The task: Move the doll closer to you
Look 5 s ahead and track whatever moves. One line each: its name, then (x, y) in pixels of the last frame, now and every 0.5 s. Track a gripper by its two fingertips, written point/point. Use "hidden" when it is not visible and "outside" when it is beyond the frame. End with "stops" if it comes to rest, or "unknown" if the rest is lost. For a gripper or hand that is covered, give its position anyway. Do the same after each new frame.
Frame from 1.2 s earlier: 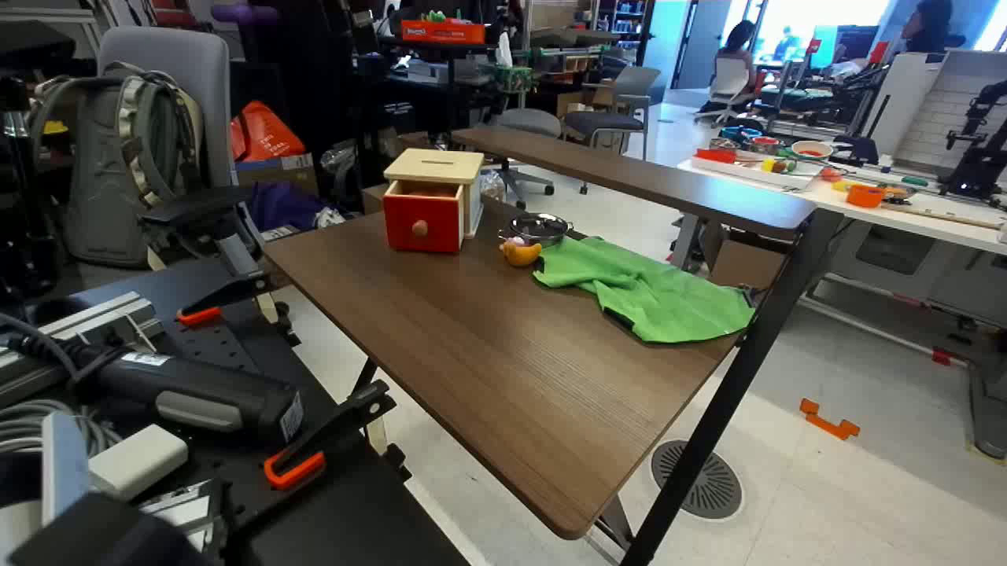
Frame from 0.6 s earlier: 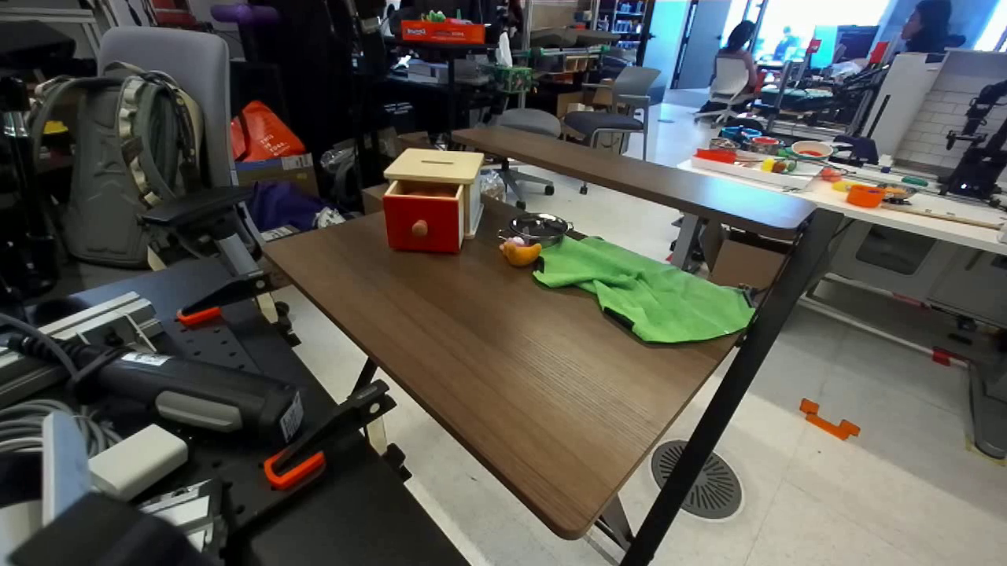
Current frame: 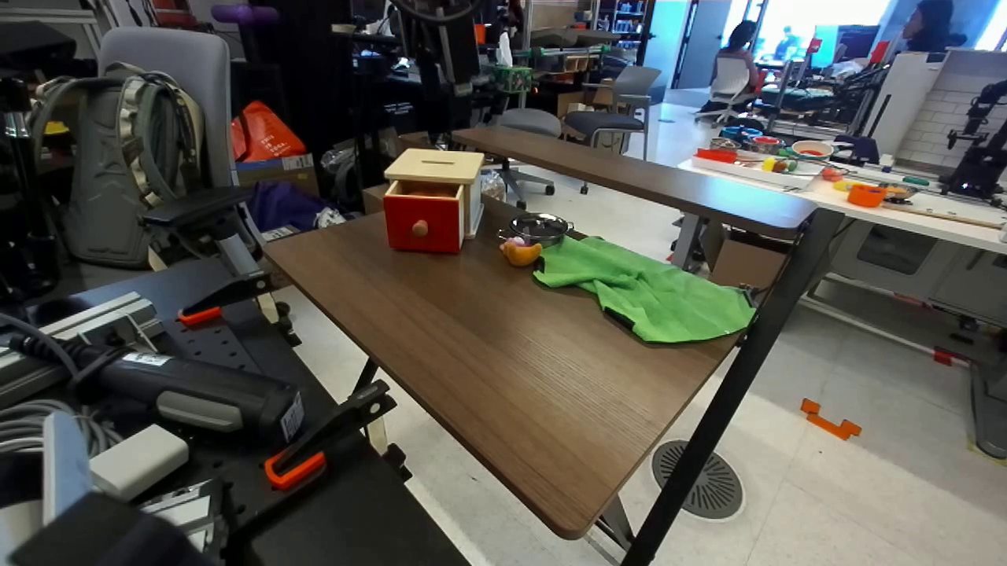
small orange plush doll: (521, 252) (521, 252) (521, 252) (521, 252) (521, 252) (521, 252) (523, 252) (525, 254) (510, 251) (460, 231) (395, 225)
gripper: (464, 117)/(437, 101) (498, 194)/(472, 172) (520, 227)/(495, 203) (524, 248)/(500, 224) (522, 255)/(498, 233) (523, 255)/(510, 243) (524, 247)/(522, 245) (522, 251)/(520, 249) (507, 250)/(505, 249) (464, 221)/(463, 220) (390, 218)/(388, 217)

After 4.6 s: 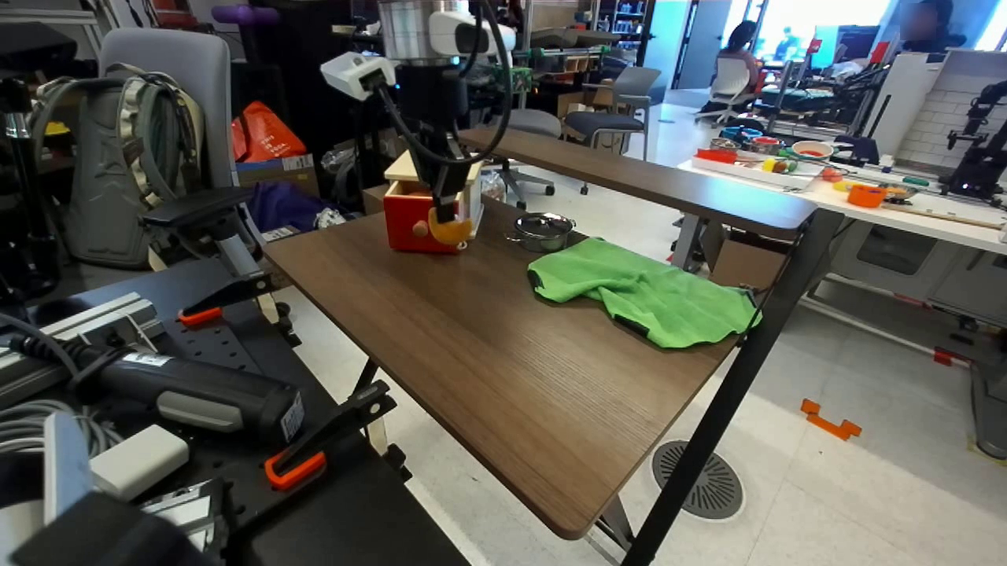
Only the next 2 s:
small orange plush doll: (448, 226) (385, 226) (373, 240) (380, 267) (379, 281)
gripper: (448, 219)/(446, 218) (382, 218)/(380, 217) (367, 230)/(366, 229) (378, 258)/(376, 257) (396, 266)/(382, 259)

